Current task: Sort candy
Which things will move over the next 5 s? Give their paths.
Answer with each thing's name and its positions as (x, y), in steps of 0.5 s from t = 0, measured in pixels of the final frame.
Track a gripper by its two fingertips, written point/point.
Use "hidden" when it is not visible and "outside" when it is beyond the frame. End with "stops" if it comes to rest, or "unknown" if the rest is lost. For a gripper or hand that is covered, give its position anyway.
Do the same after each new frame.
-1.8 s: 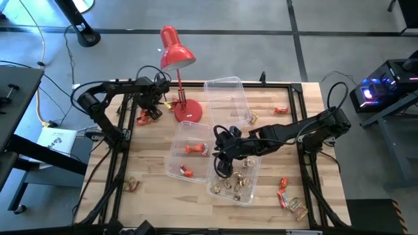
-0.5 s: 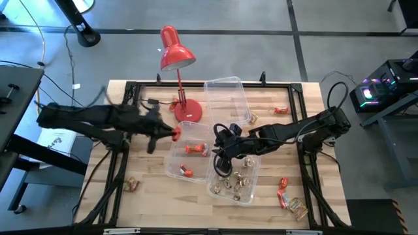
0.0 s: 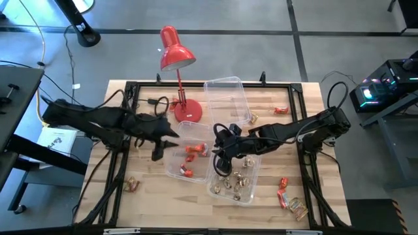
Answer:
red wrapped candy: hidden hidden (141, 124) (141, 124) (142, 123) (150, 126) (172, 139) (190, 150) (198, 155) (202, 157) (202, 157)
robot's left gripper: (180, 137)/(179, 145) (139, 121)/(143, 128) (141, 117)/(146, 122) (138, 115)/(141, 121) (141, 124)/(141, 124) (143, 119)/(143, 119) (172, 133)/(172, 133) (194, 150)/(194, 152) (174, 133)/(175, 141) (156, 110)/(162, 115) (166, 104)/(172, 107)
robot's right gripper: (213, 151)/(215, 147) (213, 151)/(214, 146) (211, 149)/(212, 145) (210, 149)/(212, 145) (211, 148)/(213, 144) (211, 147)/(213, 143) (210, 142)/(212, 138) (223, 131)/(225, 126) (239, 134)/(241, 130) (238, 128)/(240, 124) (237, 131)/(240, 127)

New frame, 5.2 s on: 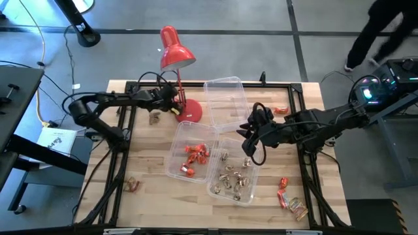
red wrapped candy: (174, 104) (173, 105) (171, 105) (168, 106) (184, 126) (200, 146) (198, 156) (198, 160) stops
robot's left gripper: (170, 105)/(176, 107) (170, 102)/(176, 103) (169, 107)/(170, 107) (166, 109)/(166, 109) (167, 131)/(167, 131) (195, 149)/(195, 149) (192, 146)/(191, 152) (169, 139)/(171, 146) (166, 135)/(168, 141) (163, 139)/(165, 146) (163, 140)/(165, 147)
robot's right gripper: (237, 131)/(240, 127) (237, 132)/(240, 128) (233, 138)/(236, 134) (236, 143)/(238, 138) (236, 141)/(238, 137) (240, 132)/(242, 128) (246, 131)/(248, 127) (260, 112)/(269, 107) (260, 102)/(269, 96) (269, 98)/(279, 95) (270, 113)/(279, 113)

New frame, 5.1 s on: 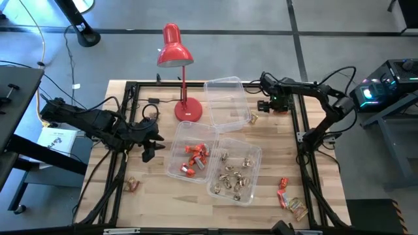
red wrapped candy: (281, 110) (281, 110) (281, 110) (278, 110) (251, 118) (212, 145) (202, 164) stops
robot's left gripper: (163, 140)/(165, 147) (164, 139)/(165, 146) (164, 139)/(165, 145) (165, 137)/(167, 143) (167, 137)/(168, 144) (164, 140)/(164, 147) (156, 138)/(156, 145) (156, 136)/(156, 143) (157, 134)/(158, 140) (157, 133)/(159, 138) (158, 128)/(160, 134)
robot's right gripper: (268, 112)/(278, 112) (273, 105)/(282, 103) (271, 111)/(279, 109) (279, 109)/(279, 109) (258, 116)/(258, 116) (206, 141)/(206, 141) (206, 147)/(209, 141) (264, 169)/(271, 165) (282, 177)/(291, 176) (278, 183)/(287, 183) (285, 173)/(286, 172)

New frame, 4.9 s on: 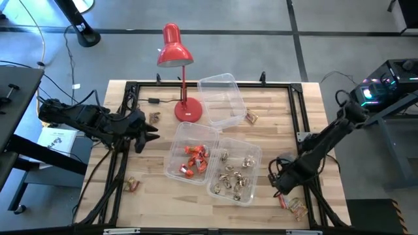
red wrapped candy: (283, 198) (283, 198) (283, 198) (283, 198) hidden hidden hidden (212, 147) (207, 147) (199, 148) (193, 149)
robot's left gripper: (158, 131)/(159, 136) (158, 126)/(160, 132) (158, 126)/(160, 132) (158, 127)/(160, 132) (158, 127)/(160, 132) (158, 127)/(160, 132) (162, 124)/(164, 130) (163, 118)/(165, 125) (161, 124)/(163, 131) (149, 124)/(154, 129) (150, 111)/(155, 116)
robot's right gripper: (285, 178)/(286, 177) (242, 145)/(243, 145) (197, 144)/(201, 140) (247, 164)/(253, 158) (280, 198)/(288, 194) (278, 196)/(286, 194) (281, 181)/(281, 181) (237, 144)/(237, 144) (196, 143)/(199, 139) (194, 141)/(199, 134) (195, 141)/(199, 134)

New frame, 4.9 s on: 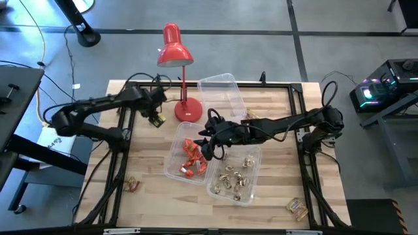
gold-brown wrapped candy: hidden hidden hidden (175, 124) (208, 107) (209, 106) (219, 114) (224, 117) stops
robot's left gripper: (149, 114)/(153, 118) (151, 116)/(154, 119) (152, 119)/(152, 120) (178, 124)/(178, 124) (213, 104)/(213, 104) (212, 102)/(215, 108) (215, 100)/(219, 106) (212, 110)/(214, 118) (148, 159)/(148, 167) (133, 178)/(133, 186) (135, 186)/(135, 187)
robot's right gripper: (195, 141)/(199, 134) (195, 142)/(199, 134) (210, 130)/(214, 122) (233, 117)/(239, 109) (233, 115)/(239, 108) (233, 116)/(239, 108) (233, 117)/(239, 109) (234, 120)/(240, 111) (232, 124)/(238, 116) stops

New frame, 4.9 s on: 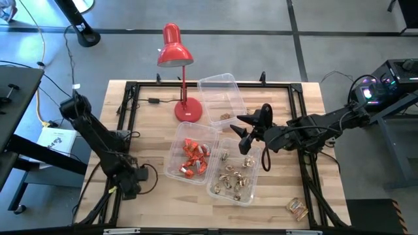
gold-brown wrapped candy: hidden (155, 158) (212, 116) (223, 100) stops
gold-brown wrapped candy: (251, 117) (251, 117) (251, 117) (251, 117) (251, 117) (251, 117) (251, 117) (250, 118) (246, 109) (232, 102) (226, 115)
robot's left gripper: (134, 180)/(134, 184) (155, 160)/(155, 160) (209, 117)/(209, 117) (222, 96)/(223, 99) (215, 118)/(216, 124) (194, 128)/(195, 134) (184, 125)/(186, 130) (184, 124)/(186, 129) (173, 112)/(173, 118) (170, 111)/(171, 118) (171, 117)/(171, 123)
robot's right gripper: (231, 125)/(237, 118) (231, 125)/(237, 117) (229, 117)/(234, 108) (236, 115)/(242, 107) (242, 87)/(250, 85) (265, 96)/(273, 93) (251, 111)/(257, 108) (250, 121)/(254, 119) (259, 117)/(260, 117) (233, 106)/(233, 106) (226, 113)/(232, 107)

